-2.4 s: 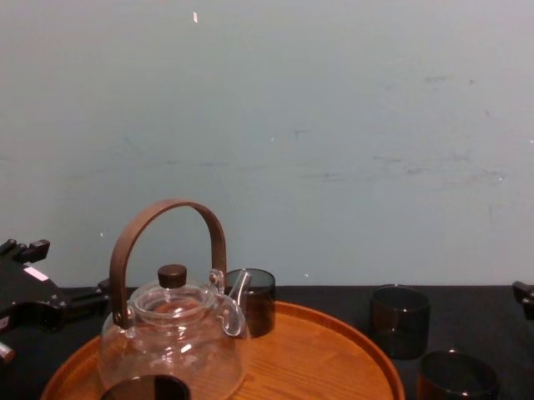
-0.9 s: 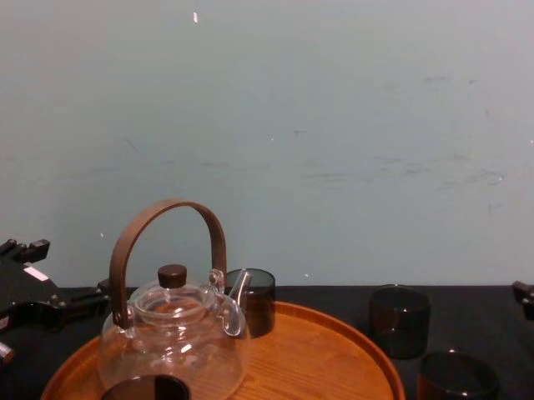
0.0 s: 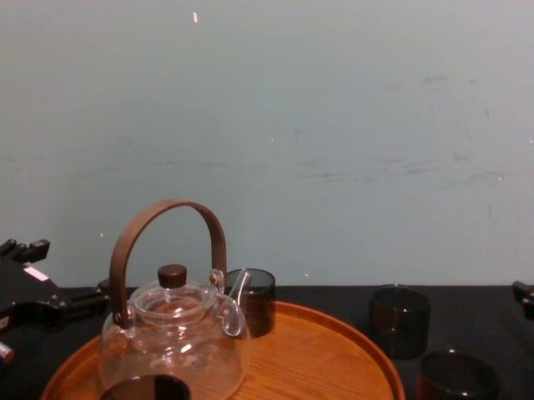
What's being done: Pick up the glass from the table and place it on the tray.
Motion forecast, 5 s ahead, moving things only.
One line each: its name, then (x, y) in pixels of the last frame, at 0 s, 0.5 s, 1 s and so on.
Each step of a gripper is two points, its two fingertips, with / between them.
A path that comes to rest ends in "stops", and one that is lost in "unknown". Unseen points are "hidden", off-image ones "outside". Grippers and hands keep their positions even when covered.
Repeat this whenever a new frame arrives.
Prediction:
right gripper: (516, 290)/(532, 275) (523, 309)/(532, 292) (530, 359)/(532, 333) (519, 396)/(531, 359) (488, 398)/(516, 363) (462, 398)/(498, 372) (453, 398)/(490, 378) (442, 398)/(477, 379) (430, 398)/(466, 373) (421, 398)/(458, 369) (419, 398)/(456, 368)

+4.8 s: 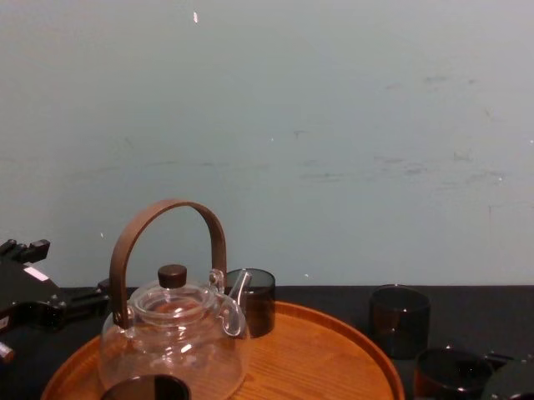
smoky glass cup: (452, 393) (453, 392) (454, 392) (463, 352) (440, 328) (412, 309) (363, 309) (328, 314) (317, 323) (314, 330) (315, 338)
right gripper: (419, 398)/(456, 367) (419, 398)/(456, 368) (419, 398)/(456, 368) (429, 359)/(466, 327) (407, 337)/(444, 303) (380, 320)/(417, 283) (331, 320)/(370, 283) (297, 327)/(336, 289) (286, 334)/(326, 299) (283, 342)/(322, 307) (284, 349)/(323, 314)

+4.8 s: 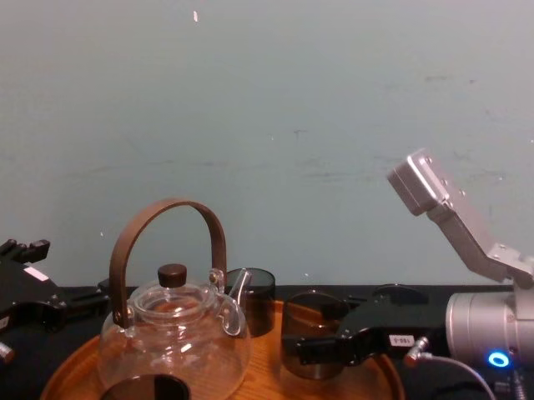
smoky glass cup: (315, 335) (315, 343) (315, 349) (315, 352) (315, 355) stops
right gripper: (284, 346)/(323, 312) (284, 353)/(323, 318) (284, 356)/(323, 320) (285, 355)/(324, 317) (285, 354)/(325, 315) (311, 351)/(349, 311) (355, 349)/(391, 311) (399, 346)/(433, 312) (429, 336)/(466, 308) (417, 327)/(458, 305) (400, 326)/(441, 305)

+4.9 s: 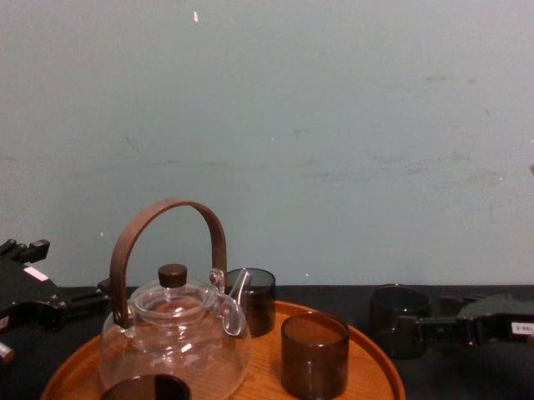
right gripper: (400, 326)/(441, 305) (399, 325)/(440, 304) (404, 325)/(445, 305) (402, 326)/(444, 306) (388, 330)/(429, 308) (379, 326)/(420, 307) (372, 323)/(414, 304) (367, 321)/(409, 303) (365, 321)/(407, 303) (364, 321)/(404, 303) (375, 323)/(414, 303)

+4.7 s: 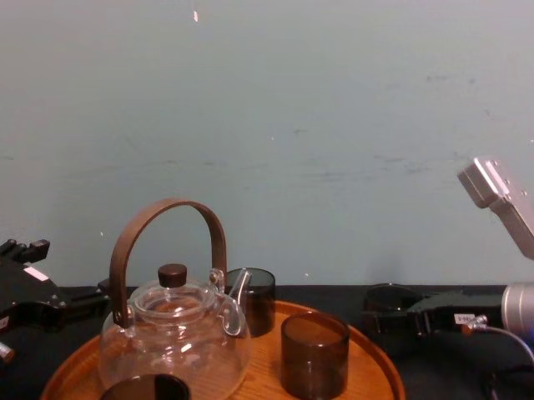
smoky glass cup: (393, 320) (411, 322) (430, 323) (419, 342) (386, 361) (351, 368) (322, 370) (307, 375) (300, 383) (298, 391) (296, 398)
right gripper: (364, 321)/(404, 303) (382, 324)/(421, 303) (400, 327)/(437, 302) (390, 348)/(424, 316) (356, 372)/(389, 331) (320, 381)/(354, 337) (292, 381)/(326, 338) (277, 386)/(311, 343) (270, 393)/(305, 350) (266, 397)/(301, 362) (263, 398)/(298, 372)

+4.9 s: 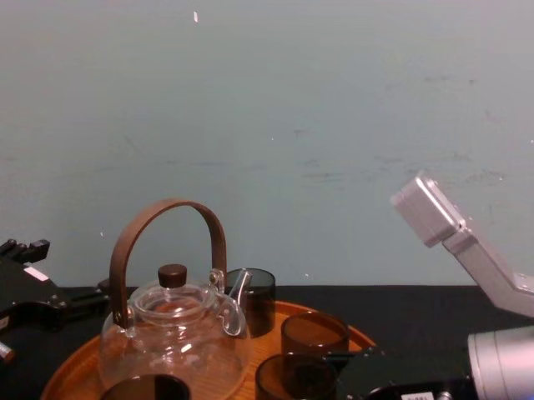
right gripper: (264, 398)/(299, 372) (262, 398)/(297, 375) (259, 398)/(295, 377) (259, 398)/(295, 377) (259, 398)/(296, 377) (259, 398)/(296, 377) (279, 398)/(315, 383) (340, 398)/(373, 387) (404, 370)/(433, 337) (430, 337)/(468, 307) (448, 304)/(496, 282)

